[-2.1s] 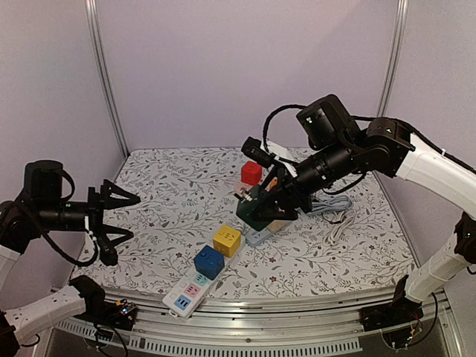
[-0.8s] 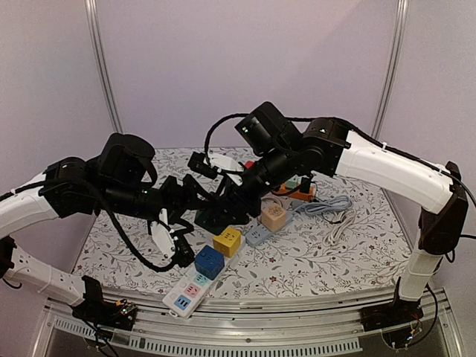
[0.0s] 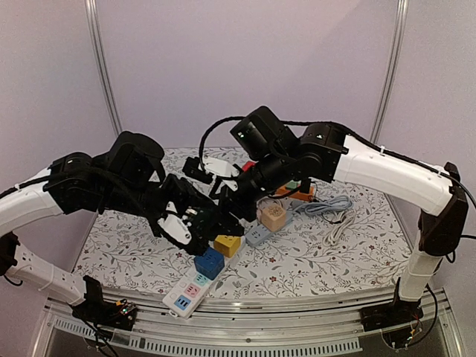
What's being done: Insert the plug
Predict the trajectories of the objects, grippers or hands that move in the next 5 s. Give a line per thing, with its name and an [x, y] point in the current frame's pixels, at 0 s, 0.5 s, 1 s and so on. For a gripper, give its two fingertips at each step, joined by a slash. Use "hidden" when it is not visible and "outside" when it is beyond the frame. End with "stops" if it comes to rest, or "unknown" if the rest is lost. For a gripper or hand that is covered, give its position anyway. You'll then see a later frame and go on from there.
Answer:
dark green cube plug: [210, 222] [201, 204] [196, 193] [196, 193] [195, 193] [196, 191] [196, 184] [205, 161] [229, 181] [251, 198] [257, 198]
robot's left gripper: [212, 205]/[198, 225] [193, 198]/[191, 220] [198, 196]/[195, 207] [200, 197]/[196, 207] [196, 198]/[192, 205] [200, 195]/[194, 204] [200, 196]/[194, 205] [157, 168]/[157, 205] [148, 263]/[140, 284] [171, 294]/[155, 309] [189, 290]/[177, 302]
robot's right gripper: [203, 233]/[210, 200] [241, 237]/[244, 191] [211, 221]/[213, 172] [204, 217]/[204, 180] [199, 211]/[199, 178] [193, 209]/[194, 175] [192, 209]/[192, 178] [202, 173]/[209, 153] [212, 204]/[227, 196] [250, 209]/[266, 203] [255, 206]/[271, 200]

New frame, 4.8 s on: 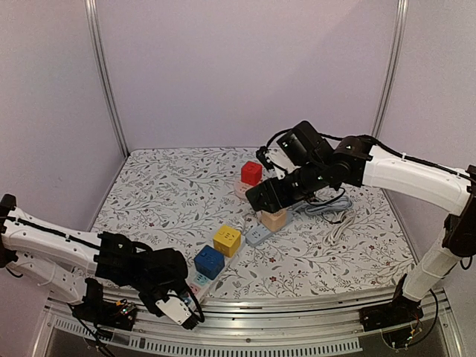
dark green cube plug: [262, 196] [248, 200] [234, 204] [214, 228] [209, 245] [207, 244] [205, 241] [197, 229] [189, 218] [189, 214] [188, 209]
white power strip: [206, 274] [215, 258] [224, 241] stops
blue cube plug: [209, 262] [219, 247] [229, 232] stops
yellow cube plug: [227, 241] [237, 228] [248, 214] stops
robot's left gripper: [187, 295]/[172, 309] [199, 260]/[191, 273] [186, 218]/[179, 247] [134, 202]/[152, 231] [138, 202]/[156, 231] [142, 205]/[159, 233] [144, 207]/[160, 235] [156, 210]/[168, 245] [174, 199]/[186, 239] [181, 207]/[188, 229] [181, 202]/[189, 225]
robot's right gripper: [255, 206]/[271, 199] [255, 207]/[271, 201] [231, 216]/[248, 208] [209, 248]/[224, 236] [208, 257]/[221, 244] [207, 257]/[221, 244] [204, 254]/[217, 241] [205, 242]/[221, 233] [184, 230]/[199, 224] [178, 228]/[194, 223] [172, 226]/[196, 217]

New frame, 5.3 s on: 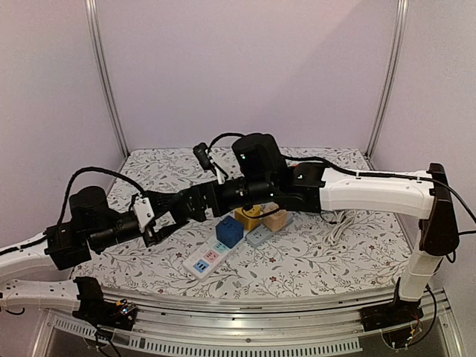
dark green cube plug: [186, 206] [183, 203] [185, 203] [204, 226] [206, 247] stops
robot's left gripper: [179, 197]/[188, 220] [177, 194]/[187, 216] [173, 192]/[185, 218] [120, 176]/[146, 190] [105, 188]/[131, 192] stops
robot's right gripper: [173, 209]/[196, 201] [171, 199]/[190, 194] [172, 205]/[184, 201] [197, 224]/[213, 215] [201, 261]/[214, 248] [200, 254]/[212, 240] [200, 255]/[212, 241] [206, 254]/[217, 240] [200, 254]/[212, 241] [200, 255]/[212, 242] [202, 258]/[213, 244]

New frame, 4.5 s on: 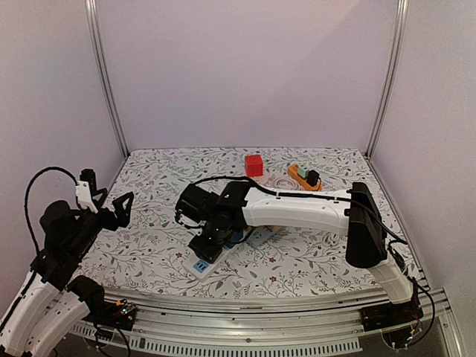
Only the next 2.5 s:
robot's left gripper: [107, 190]/[133, 194] [107, 190]/[132, 193] [107, 190]/[132, 194] [107, 191]/[133, 194] [106, 191]/[132, 194] [95, 192]/[120, 191]
robot's right gripper: [200, 255]/[211, 242] [202, 258]/[214, 245] [205, 260]/[217, 248] [204, 272]/[223, 249] [226, 208]/[253, 187] [374, 177]/[402, 183]

